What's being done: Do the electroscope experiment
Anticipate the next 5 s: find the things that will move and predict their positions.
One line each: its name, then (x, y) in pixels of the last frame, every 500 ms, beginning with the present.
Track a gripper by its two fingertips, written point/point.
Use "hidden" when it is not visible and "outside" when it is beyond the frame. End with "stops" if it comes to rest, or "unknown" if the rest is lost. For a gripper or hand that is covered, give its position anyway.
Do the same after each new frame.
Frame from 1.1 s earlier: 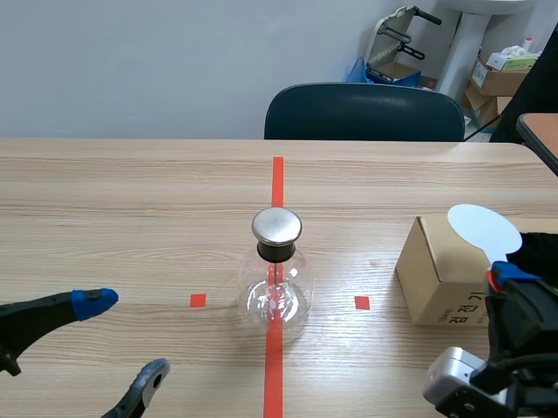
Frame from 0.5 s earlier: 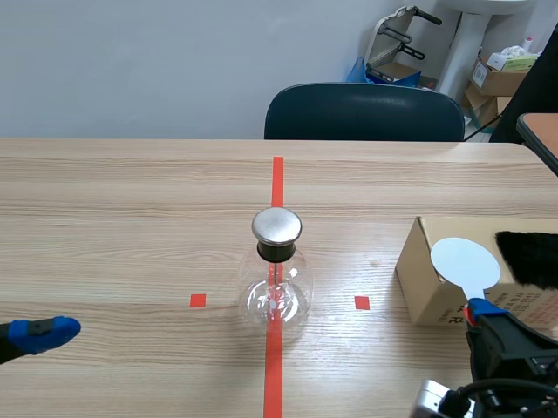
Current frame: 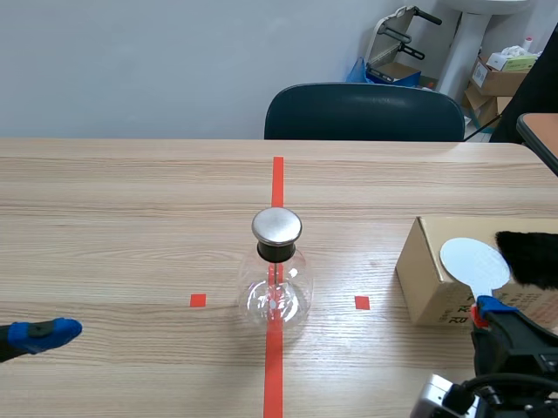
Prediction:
robot's left gripper: (78, 341)/outside (80, 342)/outside (83, 344)/outside (83, 344)/outside (81, 342)/outside (83, 343)/outside (83, 343)/outside (83, 343)/outside (83, 343)/outside (62, 294)/(113, 365) (53, 206)/(105, 238)
robot's right gripper: (480, 315)/(484, 310) (464, 341)/(503, 280) (464, 341)/(502, 280) (464, 341)/(502, 280) (464, 341)/(502, 280) (464, 341)/(502, 280) (464, 341)/(502, 280) (464, 341)/(502, 280) (464, 341)/(502, 280) (464, 341)/(502, 280) (471, 341)/(520, 280)

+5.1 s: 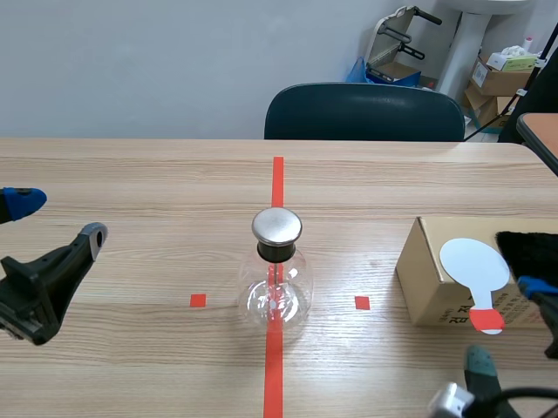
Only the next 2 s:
robot's left gripper: (48, 201)/(100, 228) (35, 191)/(87, 212) outside/(50, 221) outside/(55, 246) outside/(54, 247)
robot's right gripper: (474, 355)/(525, 295) outside/(553, 342) (438, 221)/(544, 150) (312, 176)/(398, 104) (294, 166)/(380, 104)

